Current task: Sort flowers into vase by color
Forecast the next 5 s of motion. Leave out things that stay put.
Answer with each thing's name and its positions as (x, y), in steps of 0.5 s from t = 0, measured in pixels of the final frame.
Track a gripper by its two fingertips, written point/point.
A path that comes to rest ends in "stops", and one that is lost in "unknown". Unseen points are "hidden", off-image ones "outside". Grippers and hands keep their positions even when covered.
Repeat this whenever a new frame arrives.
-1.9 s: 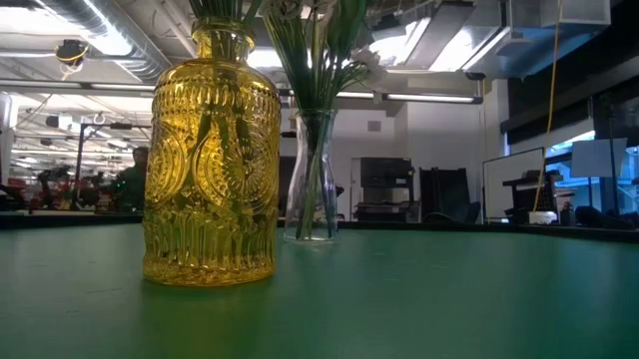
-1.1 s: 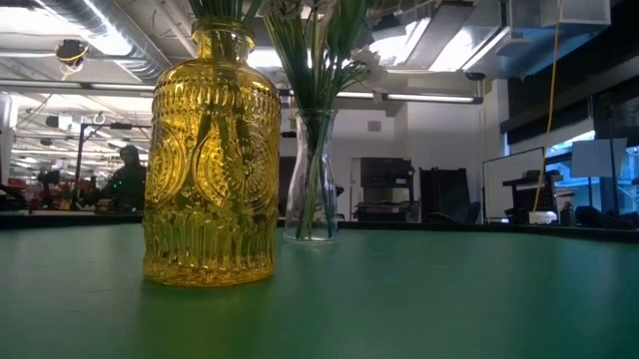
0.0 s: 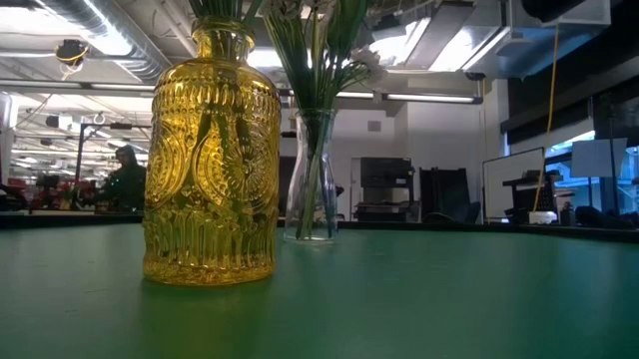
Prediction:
yellow embossed glass vase: (212, 162) (212, 162) (212, 162) (212, 162) (212, 162) (216, 161) (238, 160) (251, 159) stops
robot's right gripper: outside outside outside outside outside outside outside outside outside (439, 9)/(424, 53) (475, 37)/(455, 76)

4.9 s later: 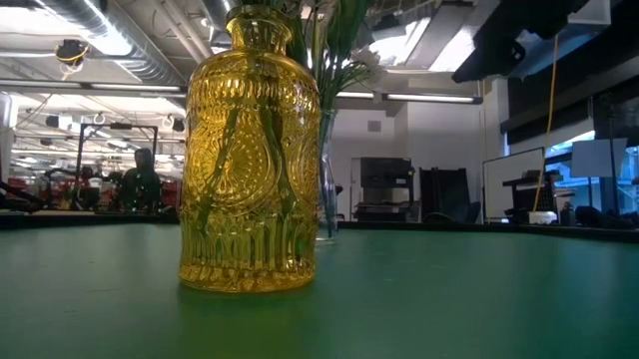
yellow embossed glass vase: (251, 159) (251, 159) (251, 159) (251, 159) (251, 159) (254, 158) (255, 158) (257, 158) (254, 158) (246, 159) (235, 160)
robot's right gripper: (473, 41)/(453, 79) (470, 37)/(451, 74) (461, 24)/(444, 65) (488, 75)/(450, 120) (444, 56)/(404, 123) (344, 33)/(329, 116) (327, 5)/(316, 96) outside/(313, 92) (287, 54)/(285, 138) (276, 65)/(282, 136) (202, 90)/(228, 158)

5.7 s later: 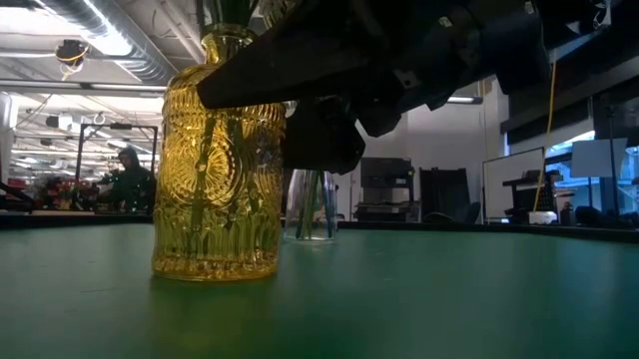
yellow embossed glass vase: (220, 162) (210, 162) (200, 162) (185, 162) (159, 163) (157, 162) (147, 162) stops
dark red flower bunch: (203, 12) (203, 12) (203, 12) (195, 15) (175, 20) (173, 24) (165, 36) (164, 41) (162, 48) stops
robot's left gripper: outside outside outside outside outside (200, 15)/outside outside (161, 10)/outside outside outside outside
robot's right gripper: (198, 96)/(226, 161) (197, 95)/(226, 160) (195, 95)/(225, 160) (189, 83)/(220, 150) (190, 88)/(221, 152) (193, 97)/(223, 157) (232, 100)/(253, 150) (283, 86)/(293, 128) (306, 34)/(309, 87) outside/(364, 18) outside

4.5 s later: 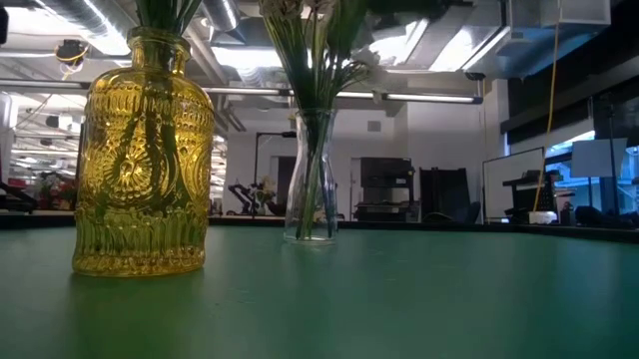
robot's left gripper: outside outside outside outside (172, 37)/(160, 13) (159, 32)/(146, 9) (165, 60)/(154, 43) (165, 80)/(164, 78) stops
robot's right gripper: outside/(364, 18) outside outside/(450, 9) (471, 9)/(459, 39) (473, 58)/(463, 80) (517, 30)/(502, 53) (510, 58)/(494, 77) (508, 76)/(493, 95) (506, 86)/(500, 93) (502, 95)/(500, 97) (501, 95)/(500, 97)

